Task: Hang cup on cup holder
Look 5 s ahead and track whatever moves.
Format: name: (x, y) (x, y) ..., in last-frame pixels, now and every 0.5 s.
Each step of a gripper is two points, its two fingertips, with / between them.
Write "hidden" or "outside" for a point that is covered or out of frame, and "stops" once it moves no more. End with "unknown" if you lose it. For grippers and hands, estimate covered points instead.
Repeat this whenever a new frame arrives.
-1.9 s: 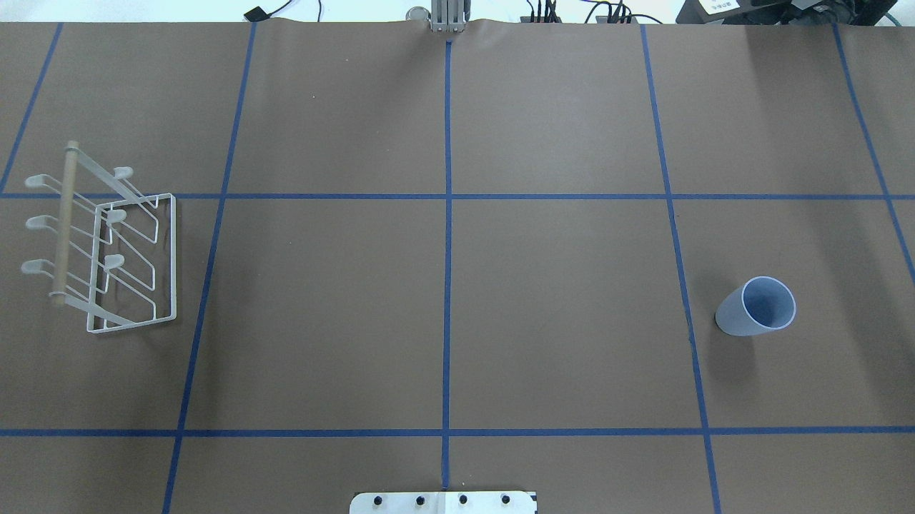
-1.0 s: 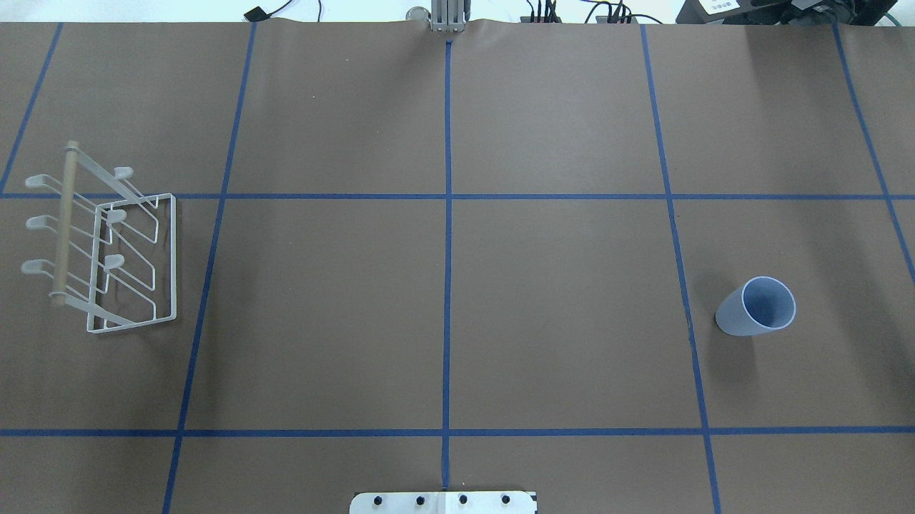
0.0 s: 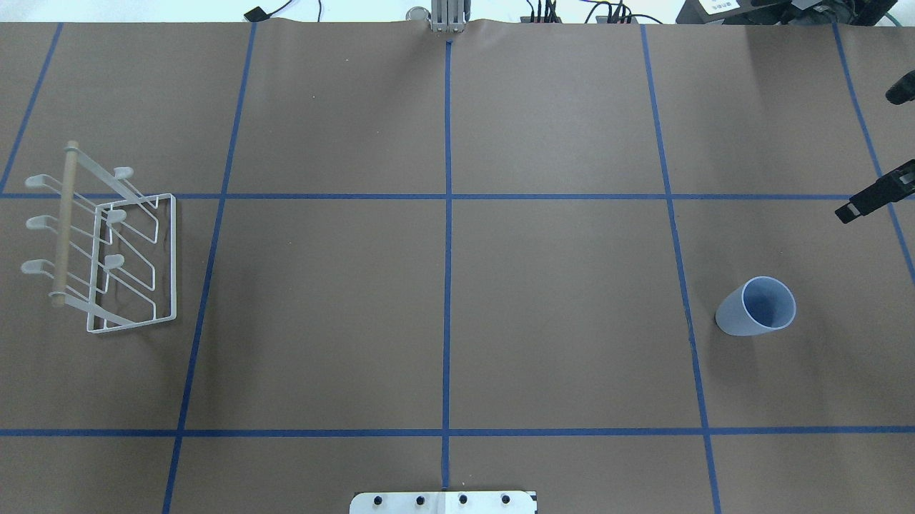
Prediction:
light blue cup: (755, 307) (755, 307) (755, 307) (755, 307) (754, 307) (746, 303) (691, 269) (595, 218) (513, 192) (486, 196) (478, 187)
robot's left gripper: outside outside outside outside outside outside outside outside outside/(12, 111) (63, 138)/(81, 97) (178, 139)/(171, 76)
robot's right gripper: (843, 216)/(884, 194) (791, 253)/(826, 230) (765, 286)/(802, 263) (761, 300)/(798, 278) (762, 307)/(796, 286) (769, 298)/(773, 296) (728, 271)/(730, 270) (615, 211)/(617, 210) (540, 203)/(543, 203) (520, 215)/(522, 216) (518, 202)/(519, 203)

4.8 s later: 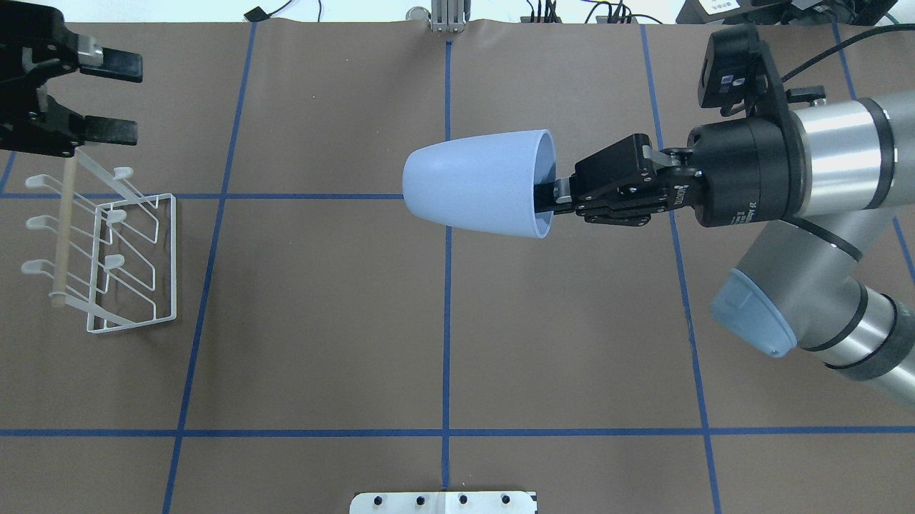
light blue cup: (482, 184) (470, 193) (460, 228) (453, 256) (449, 265) (449, 267) (450, 269) (450, 272) (449, 278) stops
robot's left gripper: (138, 132)/(142, 74) (241, 157)/(215, 78) (311, 191)/(286, 103) (359, 240)/(341, 157) (377, 272)/(365, 194) (398, 307)/(390, 232) (409, 320)/(403, 246) (408, 320)/(402, 247) (408, 320)/(401, 249) (406, 320)/(399, 250) (410, 318)/(405, 255)
robot's right gripper: (520, 204)/(521, 206) (510, 212)/(510, 214) (498, 246)/(498, 248) (492, 278)/(492, 280) (489, 283)/(489, 284) (489, 284)/(489, 286) (490, 286)/(490, 287) (490, 289)/(490, 291) (489, 295)/(489, 296) stops

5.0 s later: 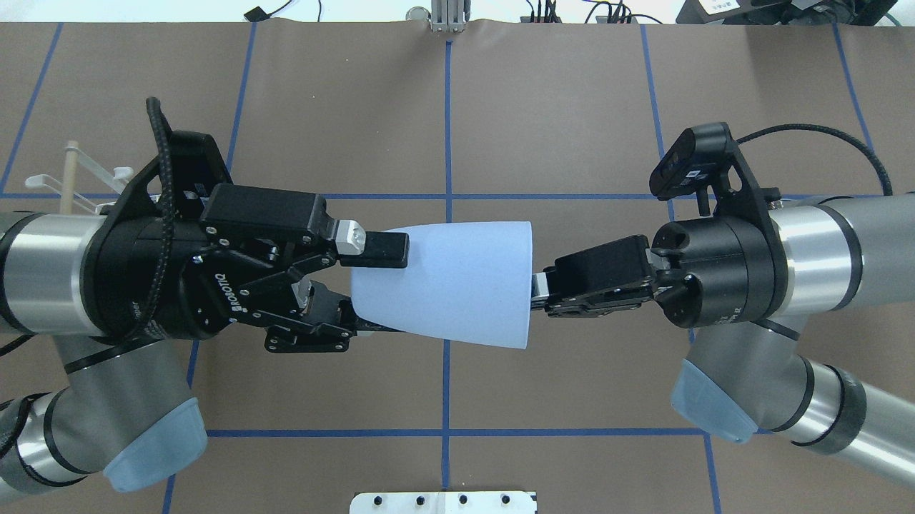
light blue cup: (445, 281) (443, 286) (432, 275) (336, 194) (239, 120) (125, 94) (94, 93) (89, 86) (102, 104) (111, 120) (108, 127)
robot's left gripper: (410, 318)/(404, 254) (411, 318)/(407, 263) (404, 307)/(399, 253) (349, 207)/(344, 147) (209, 144)/(215, 105) (93, 105)/(116, 79) (52, 94)/(93, 84) (45, 64)/(97, 66) (64, 87)/(114, 93) (76, 104)/(124, 111) (71, 107)/(119, 115)
robot's right gripper: (485, 296)/(485, 298) (494, 277)/(491, 298) (508, 249)/(502, 281) (546, 133)/(550, 167) (647, 43)/(680, 63) (739, 58)/(788, 58) (781, 109)/(835, 103) (790, 136)/(848, 130) (785, 145)/(842, 140) stops

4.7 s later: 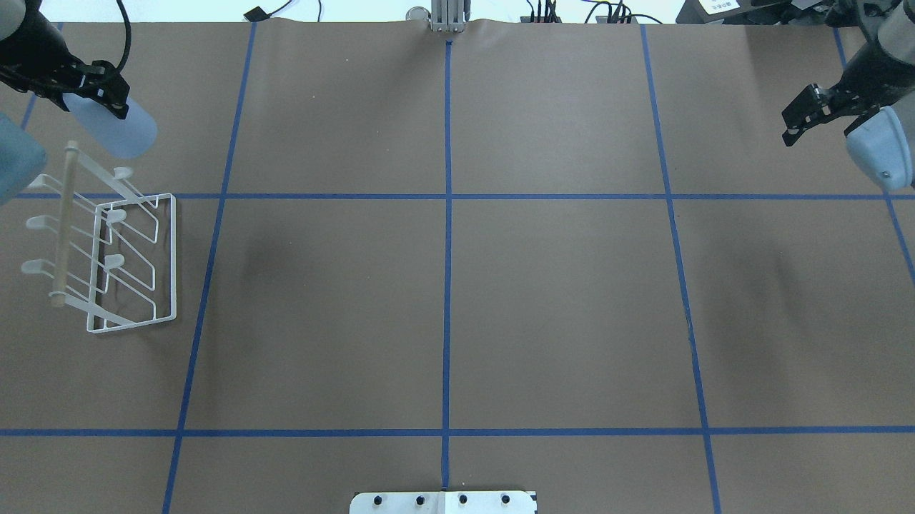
light blue cup: (112, 123) (105, 131) (99, 138) (101, 145) (109, 162) (128, 177) (146, 188) stops
robot's left gripper: (75, 105)/(124, 112) (66, 111)/(115, 118) (60, 120)/(109, 127) (65, 128)/(113, 136) (75, 145)/(122, 153) (77, 153)/(123, 159) (68, 145)/(131, 155) (3, 118)/(69, 134) outside outside outside
robot's right gripper: (786, 143)/(843, 139) (786, 143)/(843, 139) (786, 142)/(843, 138) (786, 141)/(843, 138) (786, 142)/(843, 139) (786, 143)/(843, 140) (791, 152)/(847, 148) (817, 156)/(873, 152) (859, 153)/outside outside outside

